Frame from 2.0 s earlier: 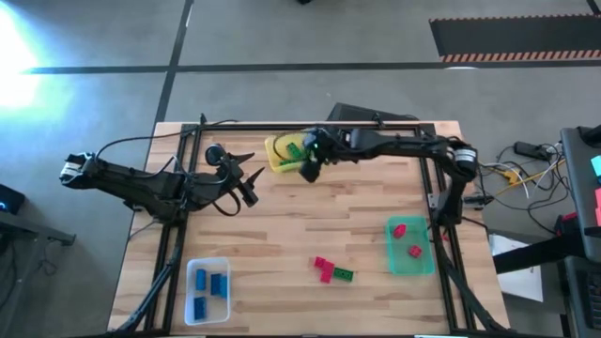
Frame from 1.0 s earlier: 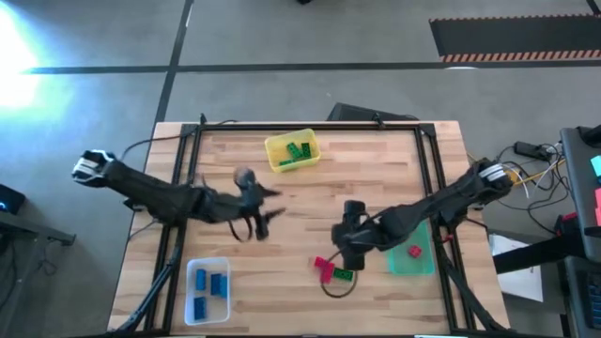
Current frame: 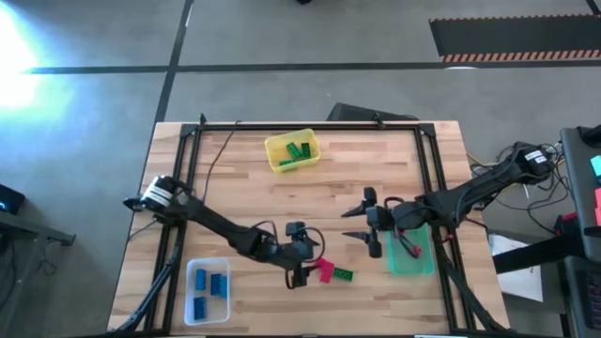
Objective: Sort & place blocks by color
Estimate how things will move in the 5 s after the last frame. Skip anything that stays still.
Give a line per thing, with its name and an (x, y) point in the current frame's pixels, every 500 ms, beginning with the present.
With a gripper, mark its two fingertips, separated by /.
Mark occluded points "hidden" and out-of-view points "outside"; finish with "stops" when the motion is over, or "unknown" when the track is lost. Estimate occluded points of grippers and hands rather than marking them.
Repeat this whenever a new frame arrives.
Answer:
small red block: (319, 263) (319, 260) (318, 246) (313, 232) (308, 215) (307, 206) stops
robot's left gripper: (319, 245)/(321, 265) (323, 251)/(321, 268) (319, 242)/(318, 250) (316, 227)/(316, 235) (312, 212)/(312, 218) (309, 202)/(309, 208) stops
robot's right gripper: (343, 233)/(342, 217) (341, 234)/(341, 218) (339, 234)/(338, 218) (328, 238)/(326, 222) (315, 228)/(316, 212) (322, 219)/(329, 205) (322, 214)/(330, 200) (317, 212)/(323, 199) (315, 213)/(321, 200) (313, 218)/(321, 201) (306, 215)/(313, 197)

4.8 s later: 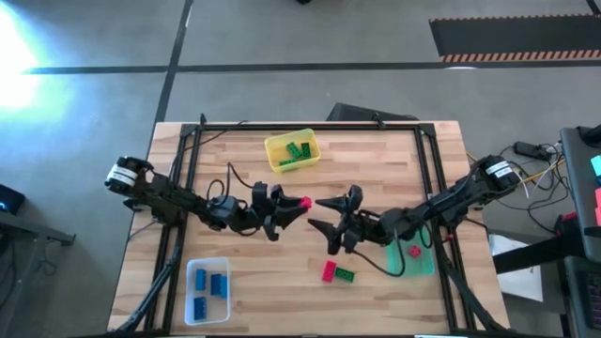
small red block: (305, 203) (305, 205) (305, 206) (305, 208) (305, 210) (308, 213) (328, 213) hidden hidden hidden (408, 229)
robot's left gripper: (307, 201)/(307, 207) (307, 202)/(307, 208) (308, 203)/(308, 209) (308, 204)/(307, 211) (306, 202)/(306, 213) (303, 199)/(303, 214) (301, 192)/(302, 213) (300, 192)/(301, 213) (300, 193)/(302, 215) (303, 197)/(305, 219) (304, 206)/(307, 225)
robot's right gripper: (309, 218)/(316, 200) (305, 213)/(312, 197) (297, 209)/(302, 196) (296, 207)/(298, 200) (296, 208)/(299, 200) (297, 212)/(300, 204) (316, 215)/(319, 207) (380, 211)/(383, 203) (417, 231)/(422, 223) (406, 234)/(416, 219) (346, 248)/(350, 233)

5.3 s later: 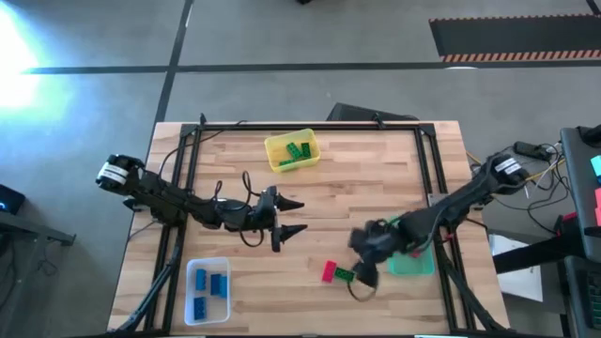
green block: (345, 275) (345, 275) (344, 273) (343, 265) (339, 238) (334, 217) (326, 210) (322, 213) (322, 215) (323, 213) (312, 192)
robot's left gripper: (304, 206)/(307, 225) (304, 206)/(307, 225) (304, 206)/(308, 225) (304, 205)/(308, 225) (305, 201)/(308, 222) (305, 199)/(307, 221) (306, 195)/(307, 218) (323, 196)/(325, 220) (327, 205)/(326, 224) (328, 207)/(328, 217) (327, 196)/(329, 204)
robot's right gripper: (353, 270)/(356, 254) (356, 282)/(355, 264) (348, 285)/(349, 267) (348, 277)/(349, 269) (355, 247)/(356, 239) (330, 224)/(331, 215) (321, 216)/(322, 207) (320, 216)/(321, 207) (319, 219)/(320, 210) (319, 222)/(320, 205) (326, 220)/(328, 198)

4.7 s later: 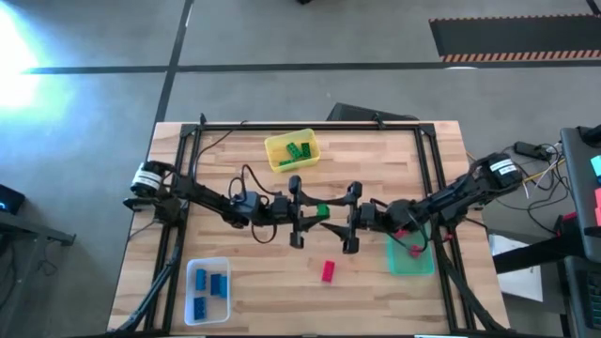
green block: (323, 211) (305, 178) (285, 138) hidden hidden (276, 153) stops
robot's left gripper: (329, 204)/(329, 214) (313, 174)/(317, 181) (285, 129)/(291, 134) (277, 133)/(284, 137) (278, 133)/(286, 138) (298, 167)/(305, 176) (303, 188)/(309, 197) (303, 188)/(309, 197) (299, 181)/(305, 191) (259, 152)/(269, 159) (269, 168)/(278, 177)
robot's right gripper: (320, 222)/(322, 203) (333, 210)/(338, 189) (344, 198)/(349, 180) (336, 204)/(342, 186) (337, 204)/(342, 186) (340, 235)/(339, 218) (339, 264)/(331, 247) (335, 274)/(322, 261) (332, 274)/(325, 268) (332, 273)/(327, 267) (343, 251)/(340, 243)

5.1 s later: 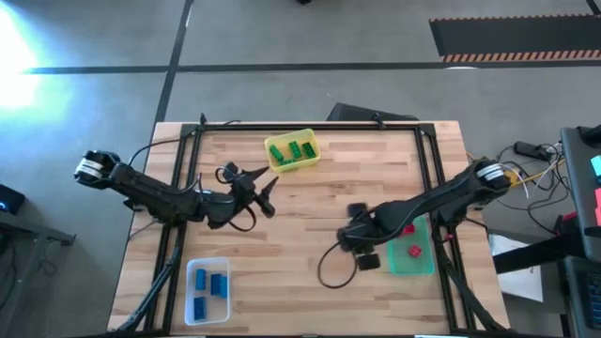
robot's left gripper: (269, 168)/(278, 177) (269, 168)/(277, 177) (263, 177)/(269, 189) (260, 217)/(260, 230) (255, 217)/(255, 221) (245, 197)/(245, 197) (244, 195)/(244, 195) (244, 192)/(244, 192) (246, 194)/(246, 194) (249, 198)/(249, 198) (252, 202)/(252, 202)
robot's right gripper: (352, 246)/(350, 238) (401, 230)/(404, 222) (390, 232)/(395, 216) (364, 225)/(365, 209) (345, 201)/(346, 187) (365, 185)/(366, 175) (380, 184)/(381, 177) (379, 186)/(380, 182) stops

